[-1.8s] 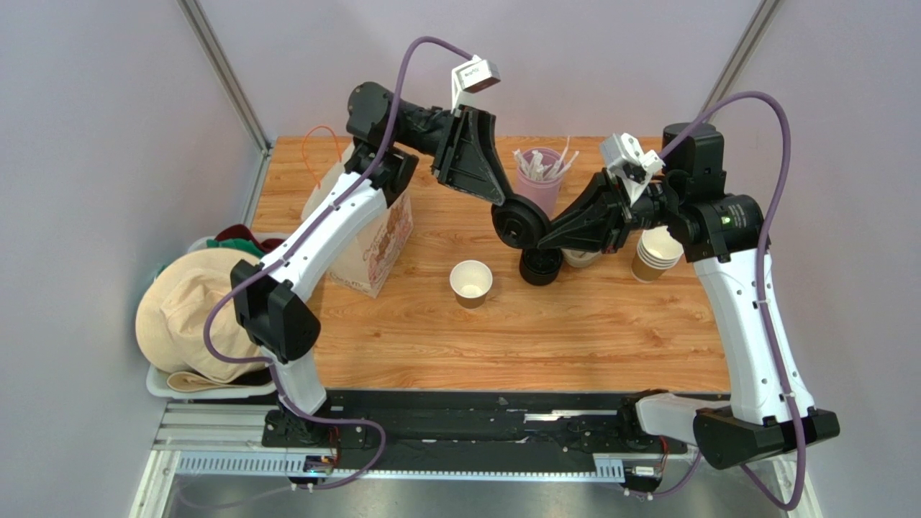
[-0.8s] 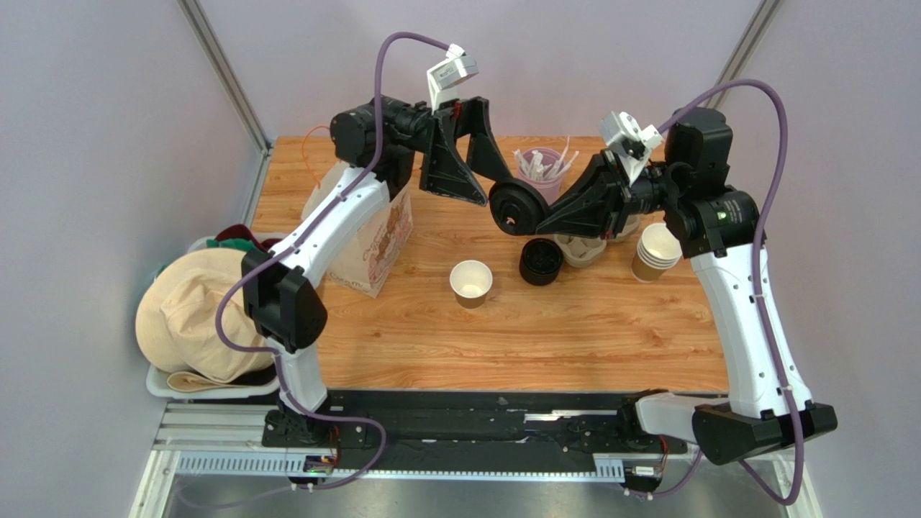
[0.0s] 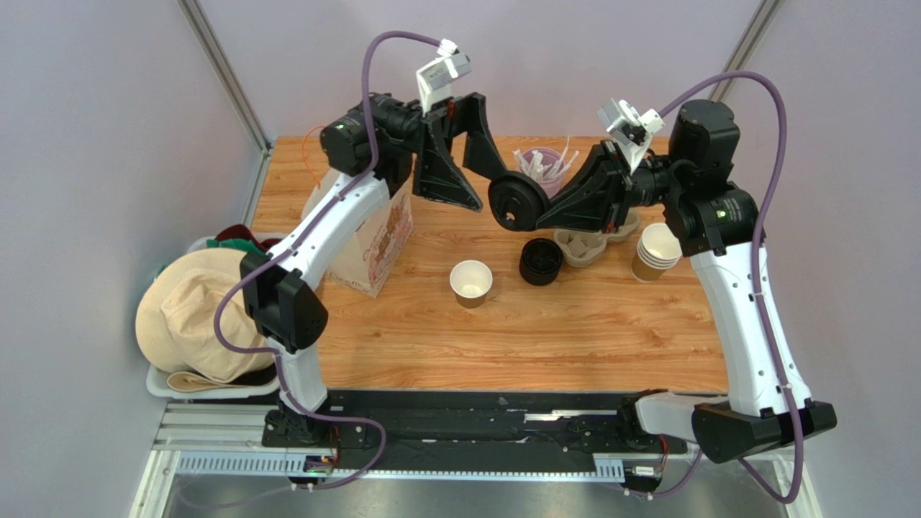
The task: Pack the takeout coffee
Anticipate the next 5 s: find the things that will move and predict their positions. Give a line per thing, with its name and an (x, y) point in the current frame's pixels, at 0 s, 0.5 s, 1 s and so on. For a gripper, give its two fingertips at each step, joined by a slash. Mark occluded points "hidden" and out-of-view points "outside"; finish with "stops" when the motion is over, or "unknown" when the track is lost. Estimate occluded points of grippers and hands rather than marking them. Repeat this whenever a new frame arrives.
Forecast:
black coffee lid: (517, 201) (529, 230) (524, 219) (517, 223) (501, 240) (496, 239) (494, 236) (491, 236) (495, 233) (481, 211) (484, 210)
robot's left gripper: (509, 179)/(482, 203) (418, 120)/(398, 178) (447, 171)/(455, 213) (473, 193)/(469, 235) (489, 202)/(478, 242) (495, 216)/(484, 243) (493, 223)/(486, 241) (491, 229)/(488, 238) (494, 228)/(491, 236) (478, 200)/(481, 203) (482, 206)/(485, 207)
robot's right gripper: (536, 220)/(536, 219) (551, 251)/(550, 249) (545, 239)/(544, 238) (534, 241)/(534, 240) (520, 256)/(519, 255) (514, 253)/(513, 252) (513, 248)/(512, 247) (510, 248)/(509, 246) (529, 225)/(531, 182) (526, 277)/(531, 224) (503, 277)/(502, 241)

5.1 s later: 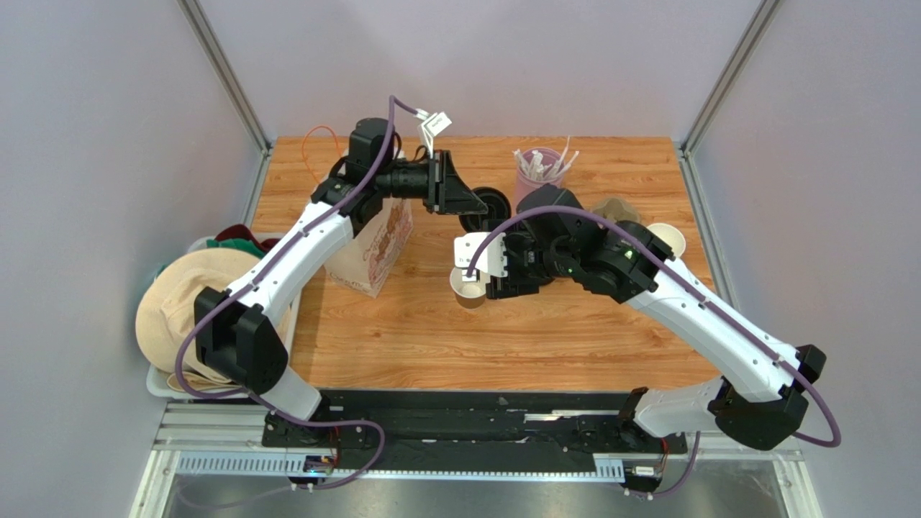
black coffee lid: (485, 210) (489, 217) (489, 217) (489, 217) (489, 217) (489, 217) (490, 226) (489, 239) (484, 260) (473, 278) (471, 279)
robot's left gripper: (485, 208)/(488, 209) (491, 214)/(494, 216) (491, 214)/(494, 216) (491, 214)/(494, 216) (491, 215)/(494, 216) (491, 214)/(494, 216) (458, 183)/(470, 191) (390, 129)/(414, 165) (343, 160)/(378, 207) (305, 180)/(348, 221) (303, 184)/(346, 222)
robot's right gripper: (501, 276)/(500, 240) (492, 268)/(491, 237) (490, 260)/(489, 234) (492, 253)/(492, 234) (493, 246)/(493, 238) (493, 240)/(493, 239) (494, 250)/(494, 250) (495, 256)/(495, 256) (483, 277)/(483, 277) (475, 293)/(475, 293) (469, 289)/(469, 289)

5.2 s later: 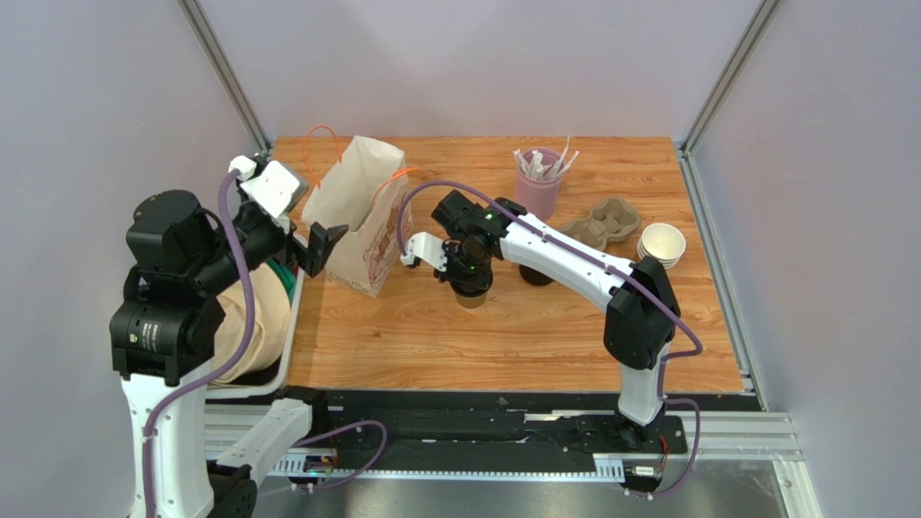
robot's left gripper: (305, 185)/(348, 223) (310, 187)/(351, 226) (314, 189)/(354, 228) (345, 202)/(375, 246) (427, 228)/(442, 262) (453, 252)/(473, 270) (458, 267)/(478, 282) (462, 267)/(478, 278) (463, 273)/(478, 281) (468, 274)/(480, 281) (473, 278)/(483, 283)
robot's right gripper: (469, 289)/(469, 289) (470, 295)/(471, 290) (470, 296)/(472, 281) (482, 267)/(491, 231) (533, 227)/(564, 199) (527, 245)/(554, 221) (525, 260)/(550, 237) (526, 263)/(550, 241) (526, 264)/(550, 241) (524, 271)/(544, 251) (517, 286)/(536, 268)

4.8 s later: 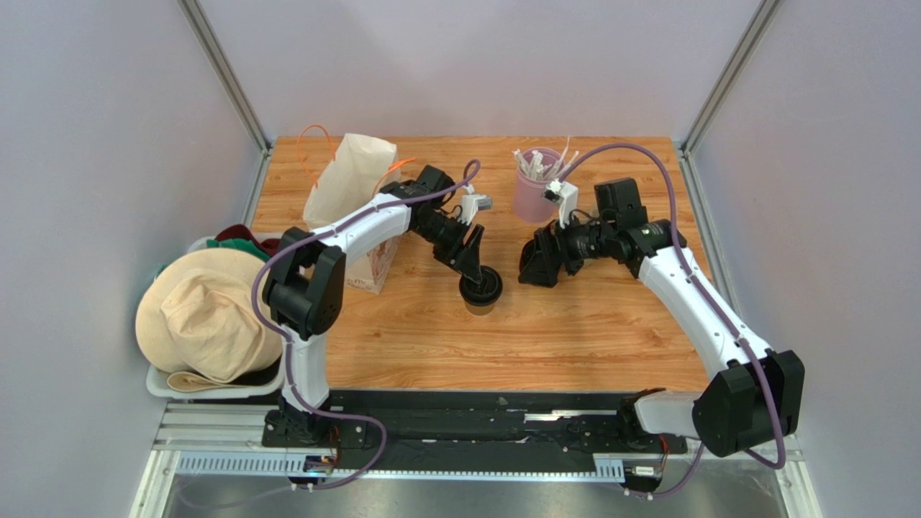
robot's right gripper: (519, 279)/(538, 261) (517, 293)/(536, 278) (509, 303)/(526, 293) (507, 305)/(523, 296) (505, 301)/(520, 292) (502, 300)/(511, 297) (497, 292)/(504, 291) (499, 281)/(504, 281) (495, 283)/(500, 283) stops

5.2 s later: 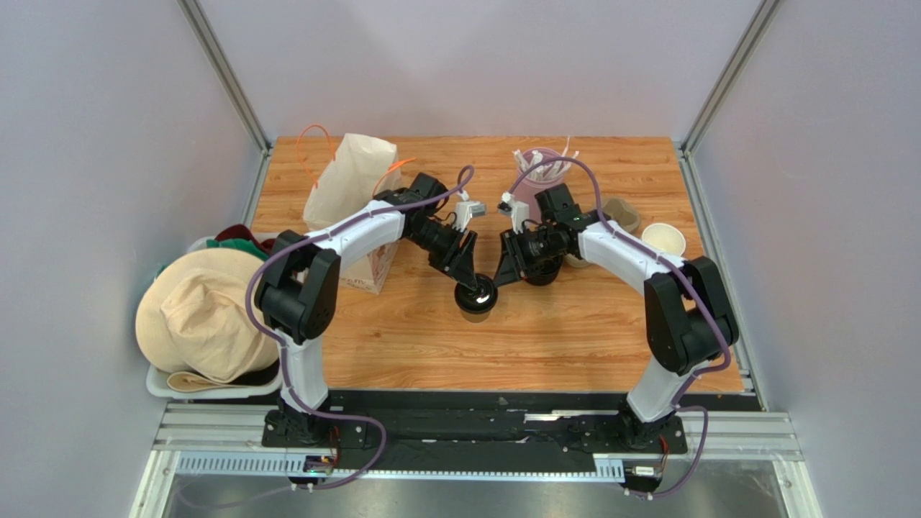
robot's right gripper: (492, 285)/(496, 284) (502, 274)/(512, 258) (514, 326)/(511, 304) (498, 320)/(495, 307) (482, 318)/(480, 310) (483, 317)/(482, 311) (480, 309)/(481, 301) (481, 317)/(482, 309) (480, 315)/(480, 309) stops

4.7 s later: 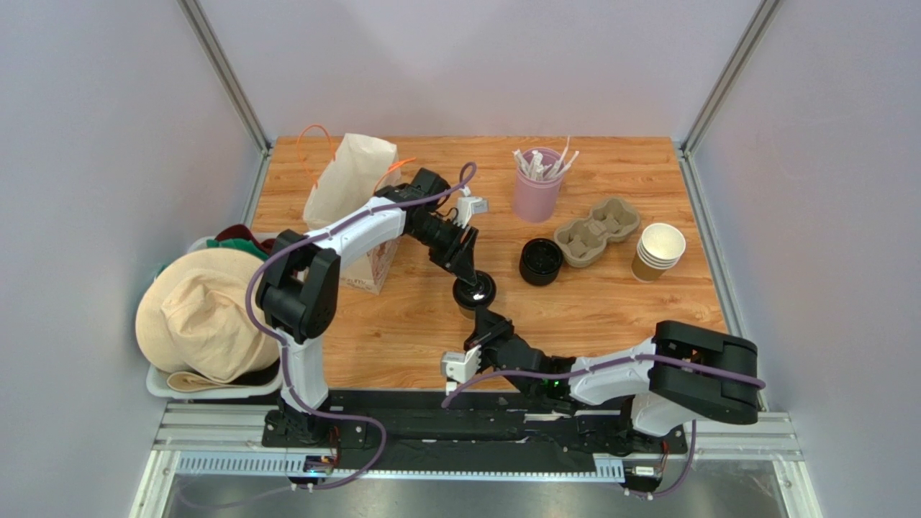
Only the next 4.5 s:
robot's left gripper: (466, 278)/(475, 283) (465, 275)/(474, 281) (464, 275)/(473, 280) (465, 275)/(474, 280) (464, 273)/(473, 280) (463, 256)/(476, 266) (446, 265)/(459, 280) (447, 254)/(455, 280) (451, 258)/(454, 291) (455, 261)/(456, 292)
robot's right gripper: (477, 313)/(477, 311) (472, 312)/(472, 310) (474, 323)/(473, 307) (488, 333)/(486, 308) (489, 295)/(494, 263) (491, 294)/(499, 265) (499, 290)/(507, 254) (495, 297)/(497, 263) (491, 296)/(491, 264) (486, 294)/(488, 262)

